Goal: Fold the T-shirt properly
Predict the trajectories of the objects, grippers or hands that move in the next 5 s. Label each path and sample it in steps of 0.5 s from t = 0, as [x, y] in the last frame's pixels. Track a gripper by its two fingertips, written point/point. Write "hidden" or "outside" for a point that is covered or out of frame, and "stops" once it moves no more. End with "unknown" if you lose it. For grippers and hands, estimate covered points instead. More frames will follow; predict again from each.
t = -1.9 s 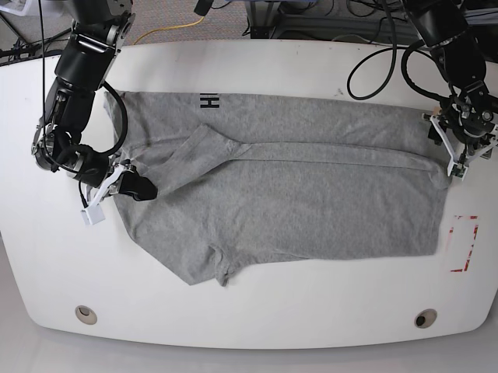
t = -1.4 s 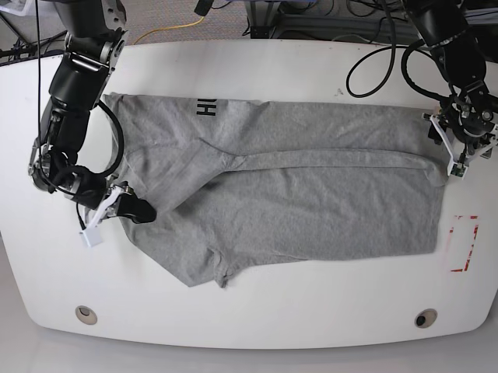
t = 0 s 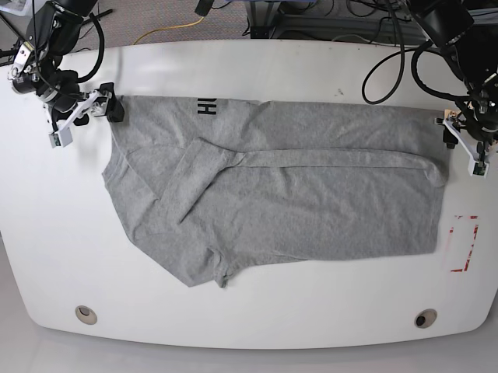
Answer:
grey T-shirt: [271, 183] [271, 183] [271, 176] [272, 169] [272, 162] [267, 137] stops
robot's left gripper: [477, 155]/[452, 150] [473, 162]/[448, 159] [458, 150]/[435, 146] [451, 140]/[437, 137] [450, 114]/[449, 113] [450, 92]/[445, 89] [470, 119]/[446, 109] [486, 133]/[461, 125] [490, 146]/[464, 139] stops
robot's right gripper: [118, 121]/[87, 122] [126, 112]/[102, 113] [118, 107]/[115, 107] [116, 107]/[114, 107] [108, 94]/[106, 94] [98, 72]/[95, 72] [100, 85]/[69, 90] [104, 146]/[73, 151] [135, 211]/[106, 216] [161, 221]/[136, 222] [171, 213]/[147, 216]

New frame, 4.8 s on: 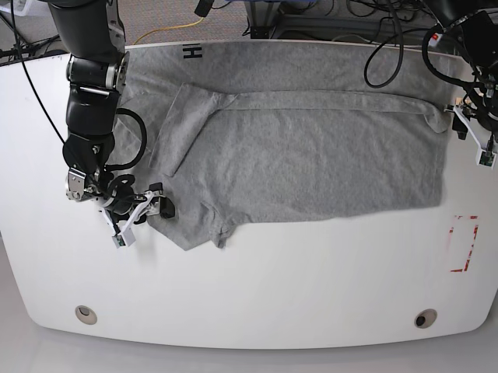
grey T-shirt: [265, 135] [265, 135] [265, 135] [266, 136] [266, 136] [267, 136] [269, 137] [272, 132] [270, 116] [268, 104] [270, 97]
robot's left gripper: [490, 146]/[464, 139] [491, 158]/[465, 151] [483, 191]/[453, 187] [458, 202]/[427, 206] [438, 207]/[410, 209] [422, 212]/[420, 212] [428, 219]/[426, 219] [432, 196]/[430, 195] [432, 165]/[430, 164] [435, 127]/[433, 126] [449, 123]/[434, 116]
robot's right gripper: [169, 213]/[144, 216] [167, 212]/[150, 215] [164, 214]/[163, 214] [164, 213]/[164, 214] [163, 213]/[162, 213] [160, 214]/[159, 214] [143, 230]/[143, 231] [121, 205]/[120, 206] [102, 157]/[101, 157] [110, 105]/[109, 105] [119, 93]/[90, 97]

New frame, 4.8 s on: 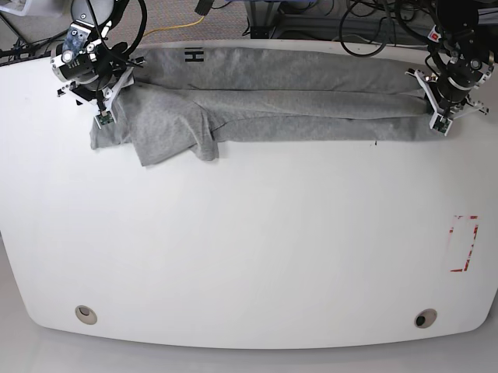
grey T-shirt: [269, 98] [271, 97] [272, 96] [272, 96] [272, 95] [274, 95] [275, 97] [275, 97] [276, 101] [276, 107] [276, 108]
robot's left gripper: [435, 120]/[433, 119] [458, 143]/[437, 133] [440, 136]/[419, 126] [440, 127]/[419, 117] [434, 116]/[413, 107] [432, 123]/[412, 113] [434, 127]/[415, 116] [430, 151]/[409, 140] [483, 144]/[447, 140] [482, 121]/[452, 122] [456, 113]/[428, 112]
robot's right gripper: [123, 89]/[103, 94] [124, 125]/[95, 130] [154, 154]/[127, 159] [162, 157]/[154, 158] [146, 149]/[146, 149] [124, 107]/[124, 107] [118, 86]/[109, 87] [140, 97]/[114, 103] [171, 88]/[155, 92] [171, 103]/[155, 106] [170, 104]/[154, 107]

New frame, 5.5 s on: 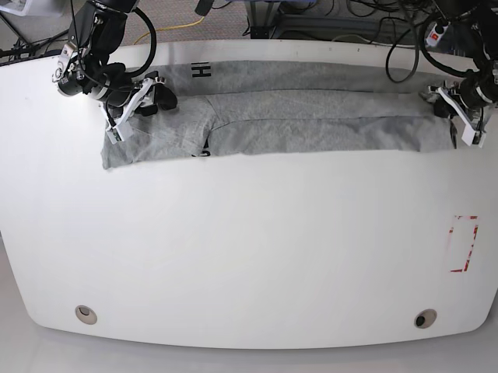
grey T-shirt: [276, 110] [250, 113] [228, 115] [227, 116] [226, 117] [226, 117] [226, 117] [225, 116] [221, 119] [209, 141] [231, 147]
robot's left gripper: [440, 115]/[438, 115] [347, 134]/[344, 132] [289, 137]/[287, 134] [294, 138]/[280, 123] [276, 144]/[259, 118] [355, 139]/[345, 129] [350, 115]/[349, 115] [346, 116]/[345, 116] [341, 119]/[341, 118] [314, 135]/[314, 134] [301, 137]/[300, 136]
robot's right gripper: [170, 104]/[154, 107] [170, 104]/[153, 107] [169, 108]/[153, 111] [168, 111]/[152, 113] [168, 111]/[152, 114] [144, 139]/[126, 141] [94, 139]/[74, 129] [136, 132]/[120, 124] [131, 128]/[129, 127] [135, 154]/[133, 155] [198, 158]/[196, 160]

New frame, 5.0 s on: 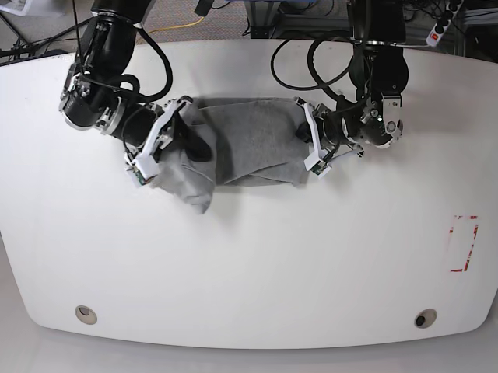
grey T-shirt: [231, 147] [236, 146] [241, 146] [245, 145] [247, 146] [249, 146] [249, 146] [253, 145] [258, 152] [270, 153] [287, 154]
robot's left gripper: [301, 137]/[300, 136] [300, 136]/[300, 135] [307, 145]/[300, 141] [381, 165]/[374, 162] [404, 154]/[397, 150] [388, 158]/[380, 153] [308, 146]/[302, 139] [291, 126]/[286, 118] [316, 143]/[312, 135] [337, 189]/[332, 182] [355, 211]/[350, 202]
robot's right gripper: [198, 158]/[196, 160] [244, 155]/[233, 164] [271, 143]/[238, 173] [241, 132]/[213, 151] [286, 143]/[263, 162] [308, 196]/[284, 216] [203, 195]/[194, 200] [192, 190]/[187, 192] [194, 179]/[190, 182] [199, 146]/[194, 150] [231, 151]/[227, 155]

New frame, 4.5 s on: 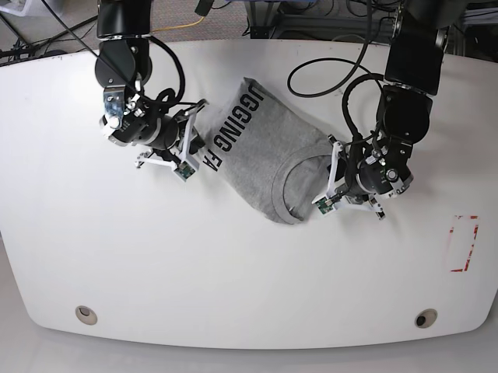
grey T-shirt: [270, 153] [287, 154] [303, 155] [321, 157] [327, 165] [328, 166] [403, 171] [431, 156] [459, 140] [481, 128] [481, 128]
robot's left gripper: [337, 189]/[332, 182] [355, 211]/[350, 202] [369, 155]/[363, 148] [376, 159]/[368, 154] [354, 179]/[335, 171] [333, 174]/[300, 170] [409, 167]/[380, 159] [493, 144]/[469, 133] [484, 153]/[456, 140] [412, 182]/[383, 174] [397, 121]/[367, 116]
robot's right gripper: [199, 146]/[194, 150] [231, 151]/[227, 155] [209, 149]/[205, 152] [272, 112]/[269, 116] [235, 137]/[230, 141] [200, 147]/[195, 150] [192, 151]/[187, 154] [189, 156]/[184, 159] [181, 159]/[176, 162] [167, 165]/[161, 168] [146, 118]/[140, 120]

